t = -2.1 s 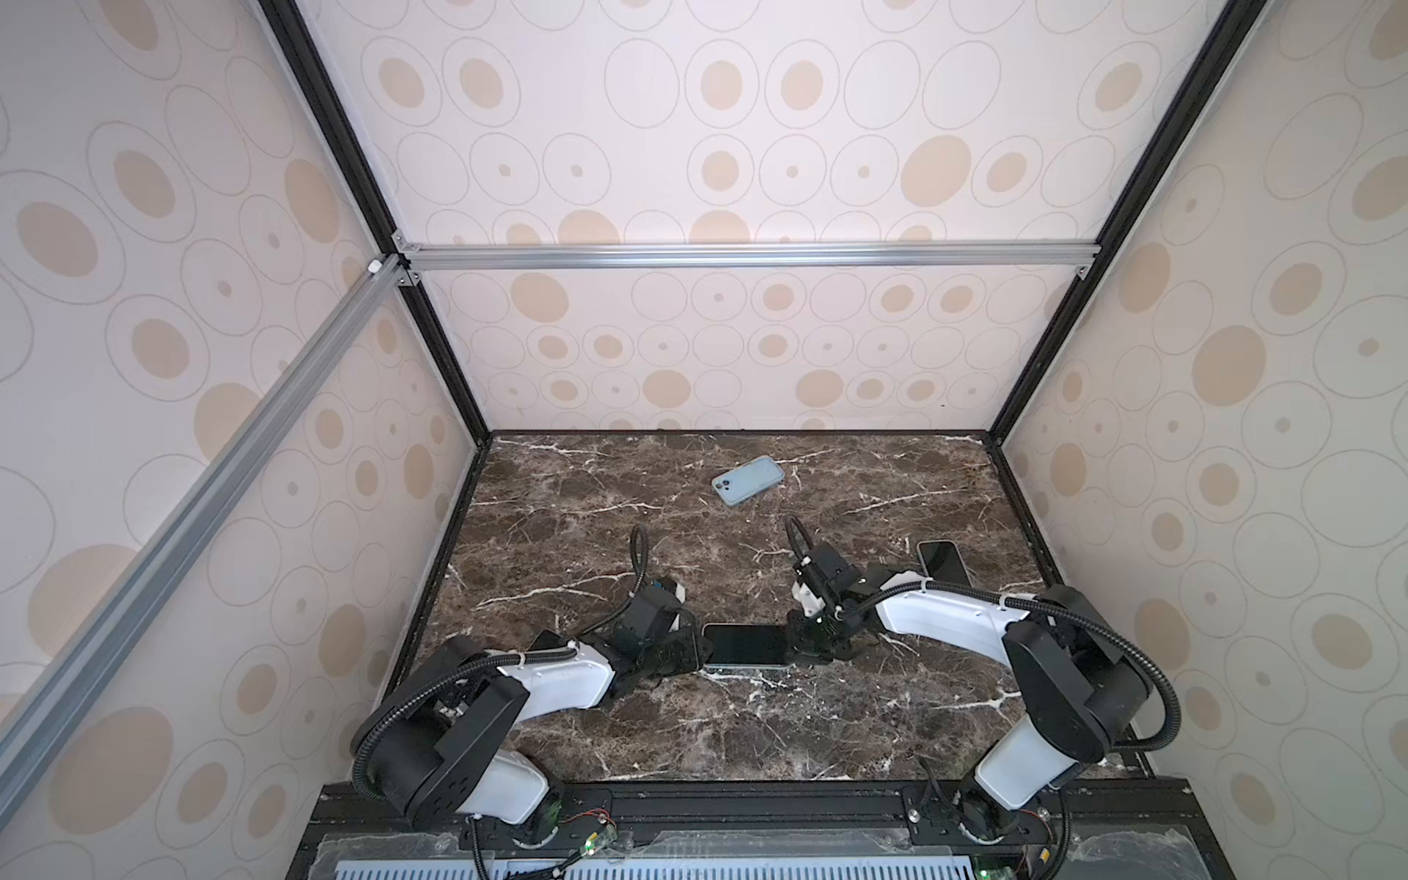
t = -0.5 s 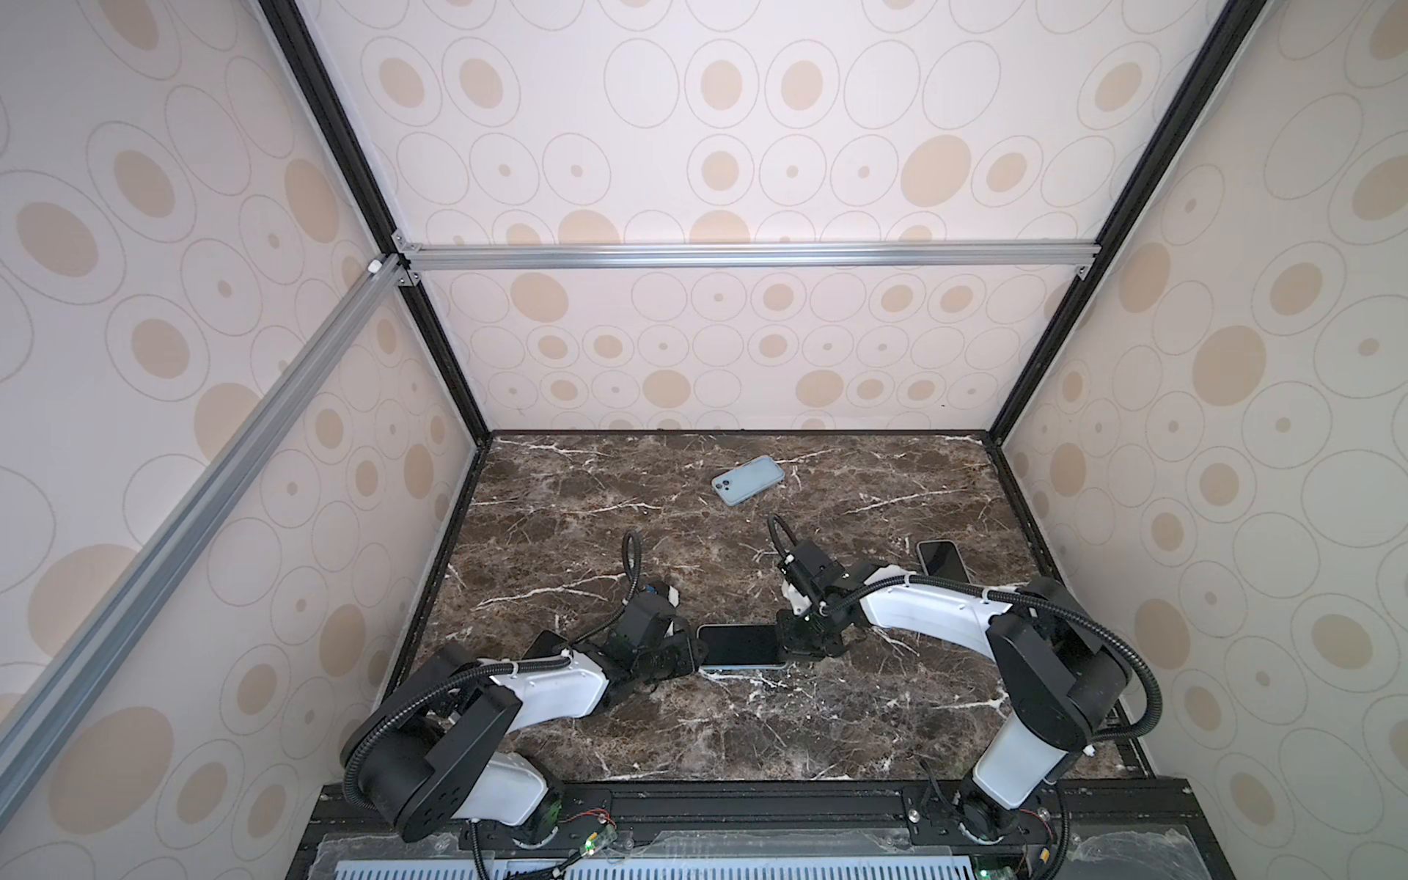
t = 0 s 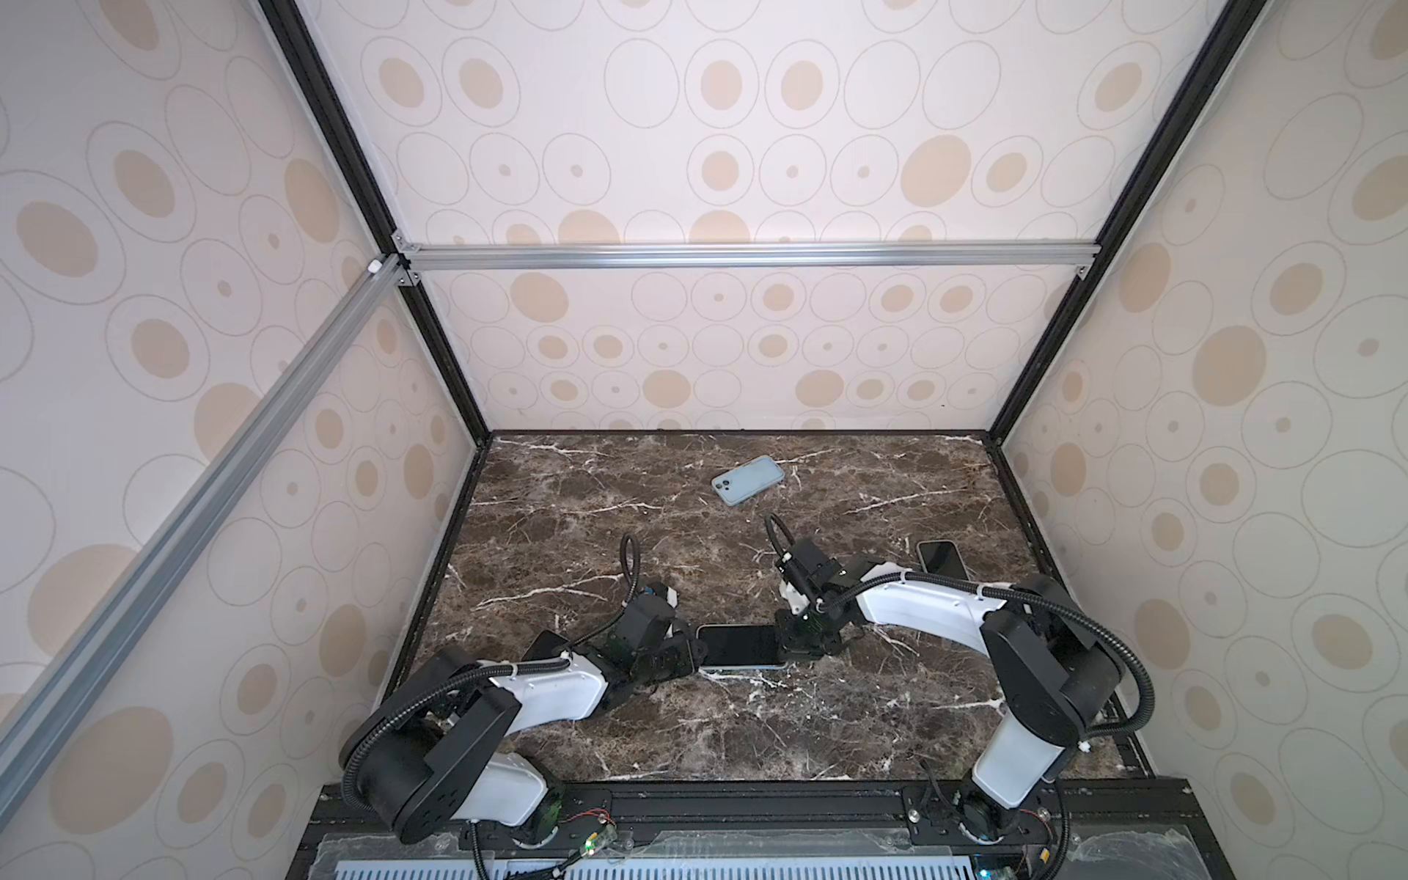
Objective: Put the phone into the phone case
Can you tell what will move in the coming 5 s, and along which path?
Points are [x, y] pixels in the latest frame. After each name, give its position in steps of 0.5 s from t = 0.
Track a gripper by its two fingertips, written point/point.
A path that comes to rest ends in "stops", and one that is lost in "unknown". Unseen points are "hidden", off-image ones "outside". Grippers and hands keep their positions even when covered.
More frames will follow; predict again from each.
robot's left gripper: [698, 654]/[707, 652] [698, 654]/[708, 652] [698, 654]/[706, 651] [695, 653]/[704, 650] [696, 645]/[706, 643] [696, 651]/[706, 648] [698, 654]/[707, 652] [698, 652]/[706, 649] [687, 615]/[697, 613] [687, 628]/[699, 626] [693, 634]/[703, 632]
robot's right gripper: [778, 664]/[782, 664] [779, 665]/[782, 665] [781, 665]/[784, 665] [779, 649]/[785, 648] [787, 644]/[794, 643] [778, 651]/[783, 651] [780, 655]/[782, 655] [780, 658]/[783, 658] [776, 631]/[783, 630] stops

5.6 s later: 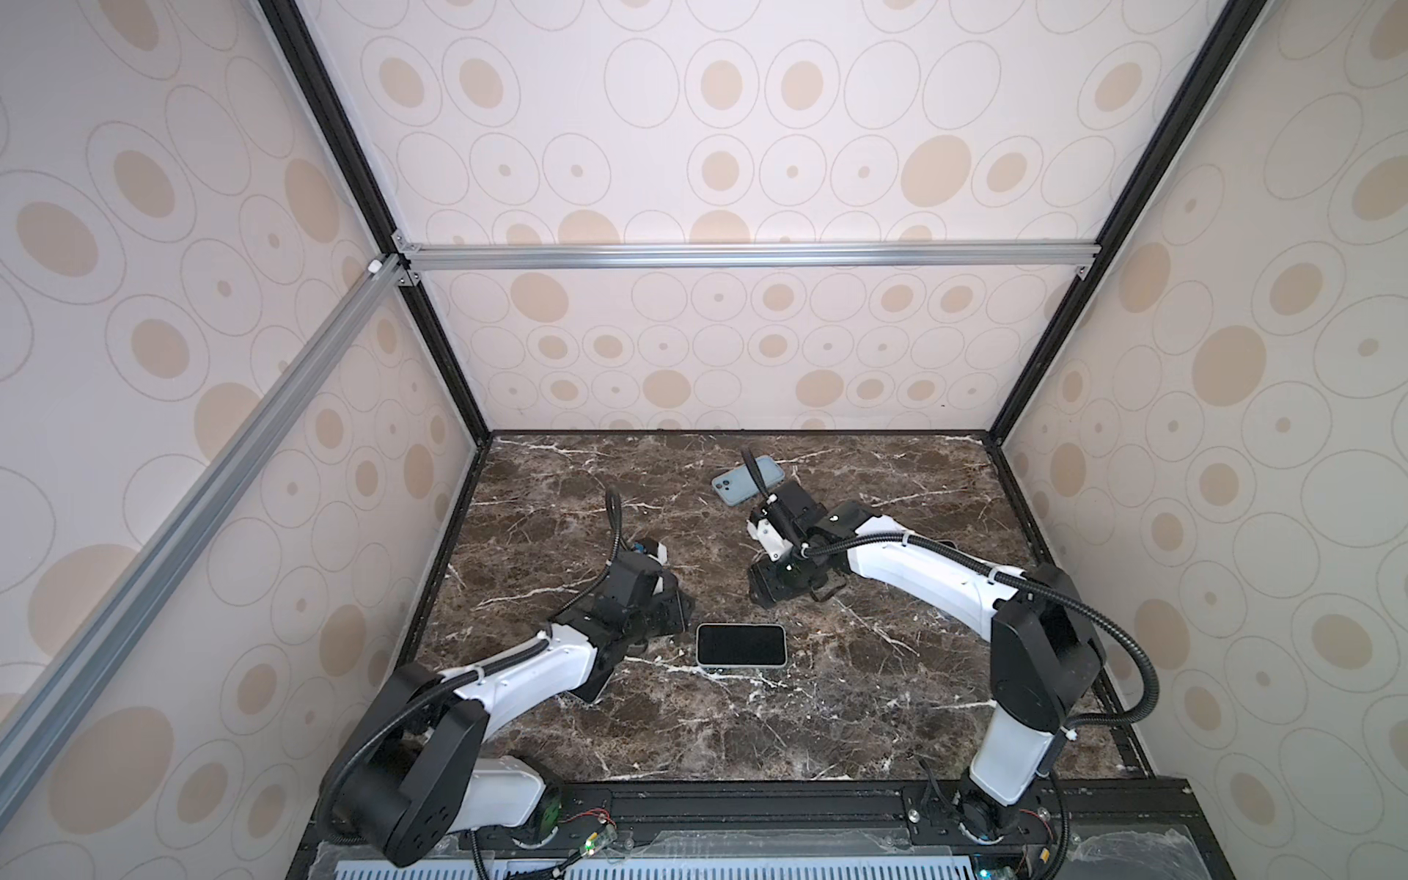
robot's left gripper: [680, 604]/[691, 602] [605, 527]/[645, 538] [599, 535]/[657, 563] [587, 537]/[647, 561] stops
robot's right gripper: [748, 597]/[777, 585] [728, 607]/[742, 564] [727, 650]/[723, 602] [744, 658]/[737, 614] [751, 668]/[744, 625] [751, 672]/[747, 631] [751, 677]/[748, 638] [747, 669]/[745, 628] [741, 671]/[741, 619] [743, 665]/[744, 620] [750, 654]/[756, 615]

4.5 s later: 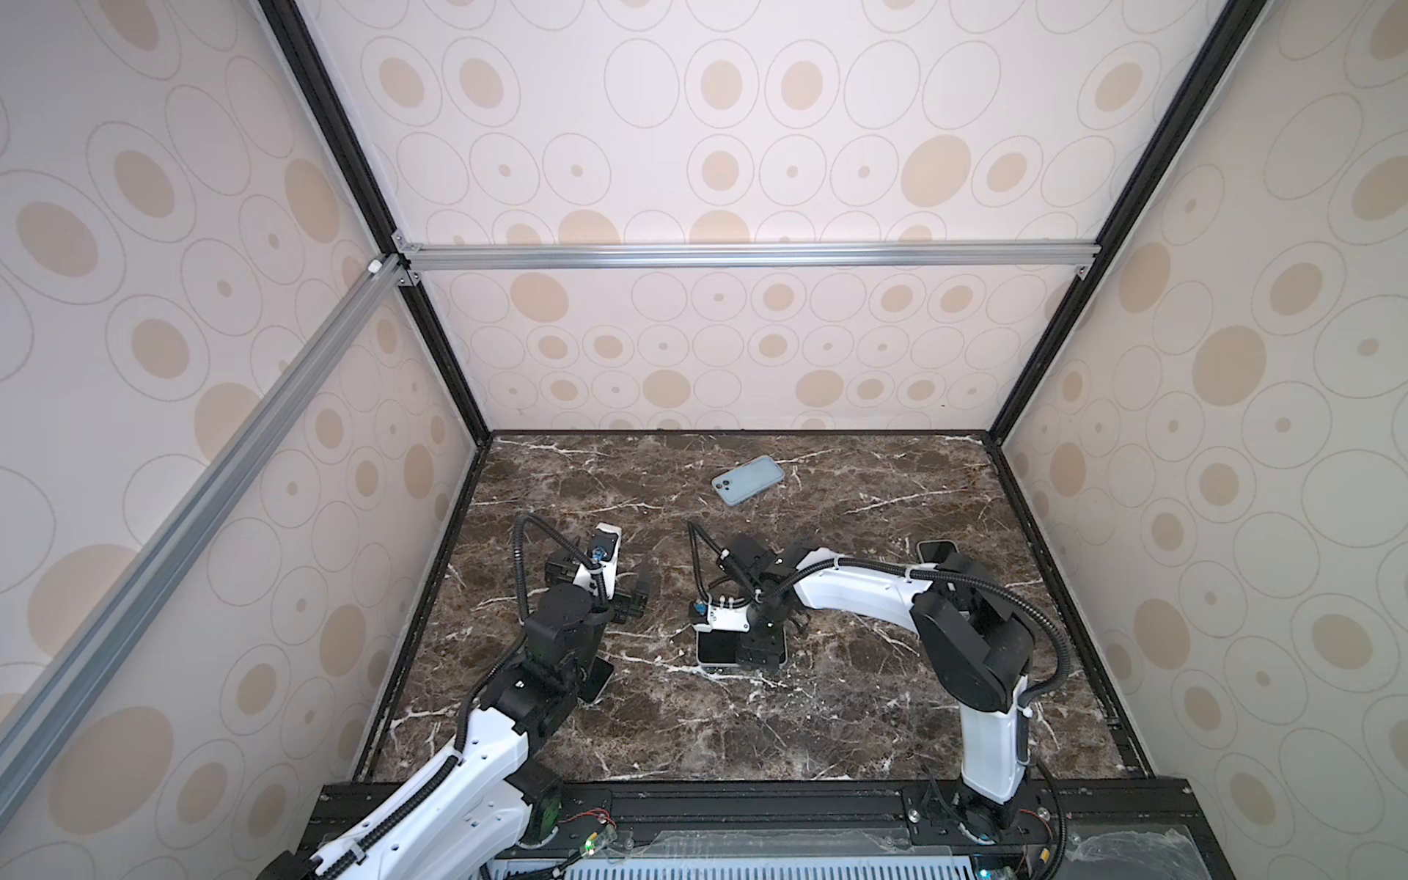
black phone: [741, 642] [757, 628] [792, 601] [857, 569] [889, 546] stops
light blue phone case: [741, 645] [757, 631] [792, 603] [857, 572] [889, 548] stops
robot's left gripper: [580, 539]/[642, 556] [580, 539]/[642, 556] [581, 539]/[642, 556] [581, 539]/[642, 556] [579, 538]/[641, 554] [573, 539]/[636, 553] [582, 540]/[634, 552] [611, 534]/[645, 543] [655, 496]/[683, 501] [717, 474]/[739, 478] [748, 474]/[769, 477]
robot's right gripper: [743, 665]/[744, 620] [750, 654]/[756, 615] [784, 616]/[803, 584] [842, 577]/[873, 561] [874, 545]/[912, 541] [867, 531]/[911, 531] [811, 552]/[859, 544] [807, 542]/[855, 531] [809, 541]/[857, 526] [815, 565]/[861, 547] [812, 585]/[856, 569]

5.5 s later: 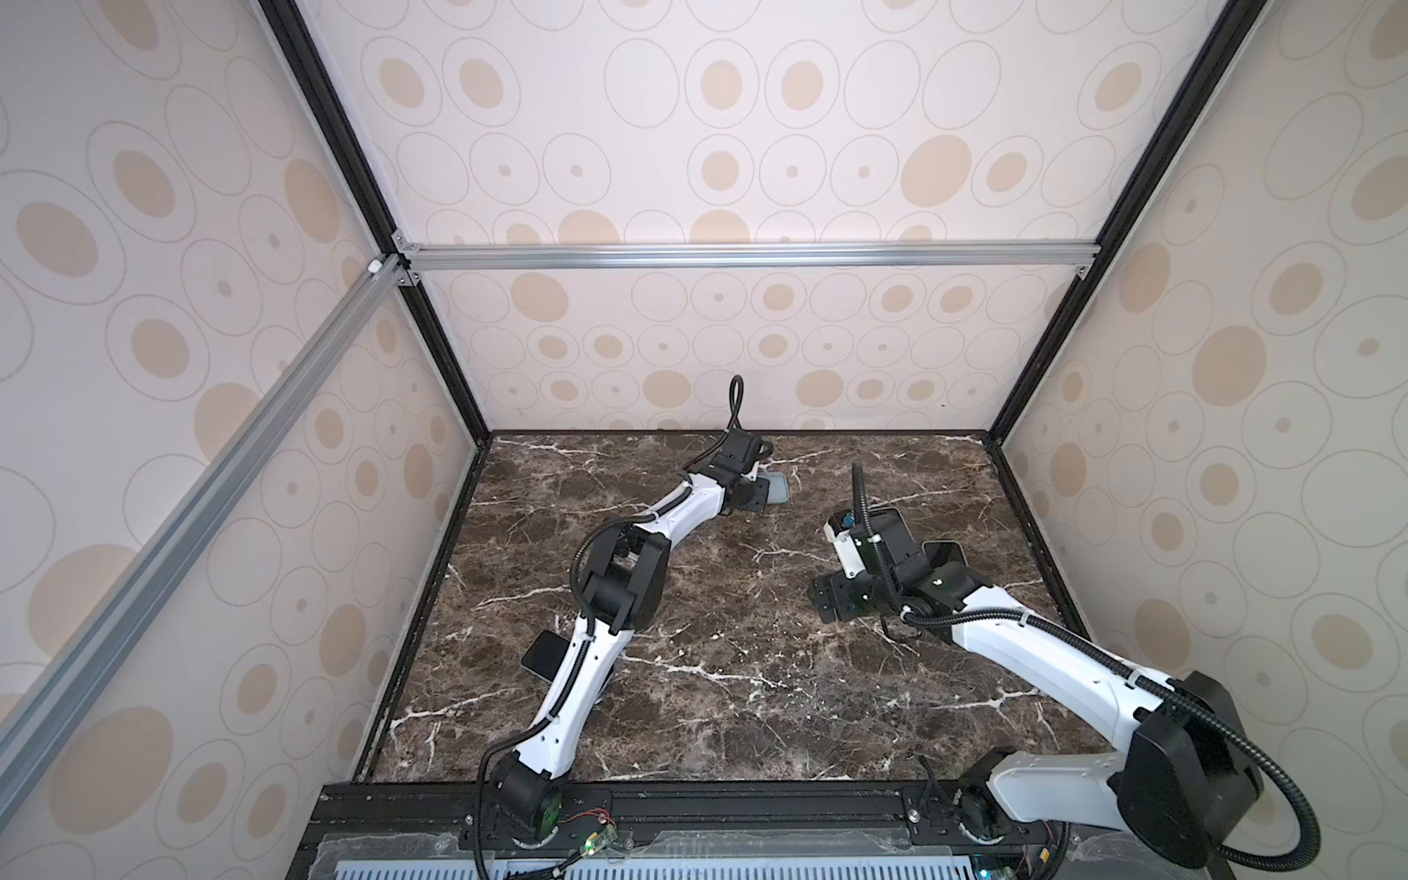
light blue phone case: [755, 486] [751, 539] [737, 590] stops
black phone: [568, 667] [568, 667] [568, 667] [568, 667] [568, 667] [568, 667] [568, 667] [568, 667] [568, 667] [606, 676] [633, 683]
robot's left gripper: [747, 493]/[765, 497] [742, 547]/[761, 554] [716, 587]/[735, 595] [659, 526]/[689, 532] [577, 569]/[611, 566] [532, 562]/[565, 554] [495, 578]/[529, 563] [493, 571]/[529, 555] stops
robot's right gripper: [809, 591]/[852, 575] [803, 581]/[844, 566] [798, 579]/[840, 570] [731, 589]/[777, 558] [635, 656]/[679, 609] [601, 664]/[643, 615] [580, 691]/[616, 640] [565, 699]/[599, 648] [569, 697]/[596, 657] [615, 705]/[638, 668] [637, 712]/[664, 667]

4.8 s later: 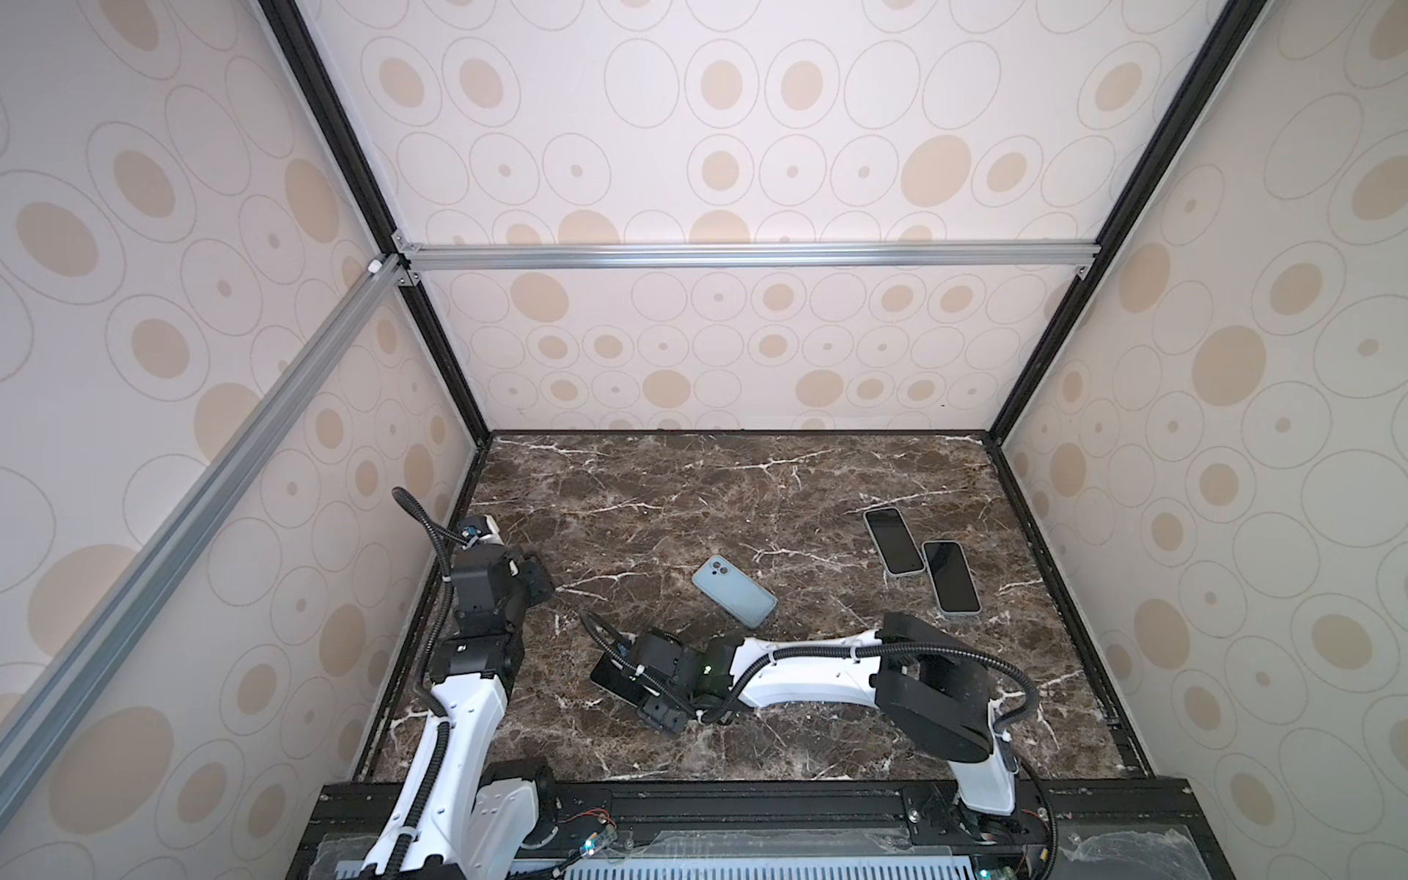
black phone: [634, 682] [632, 684] [636, 683] [649, 679] [680, 636] [704, 602] [711, 601] [710, 598] [710, 569] [715, 518] [720, 492]
robot's left gripper: [502, 568]/[536, 554] [502, 568]/[536, 553] [502, 568]/[536, 553] [516, 570]/[549, 556] [582, 558]/[614, 553] [661, 572]/[686, 576] [686, 580]/[693, 581] [690, 577]/[692, 578] [678, 552]/[680, 552] [672, 502]/[674, 502] [673, 475]/[673, 475]
robot's right gripper: [643, 712]/[666, 675] [610, 703]/[643, 653] [620, 699]/[646, 661] [641, 695]/[665, 661] [669, 653]/[694, 619] [700, 619]/[728, 585] [705, 625]/[730, 588] [706, 625]/[730, 586] [710, 589]/[753, 541] [804, 521]/[830, 508] [762, 512]/[765, 500]

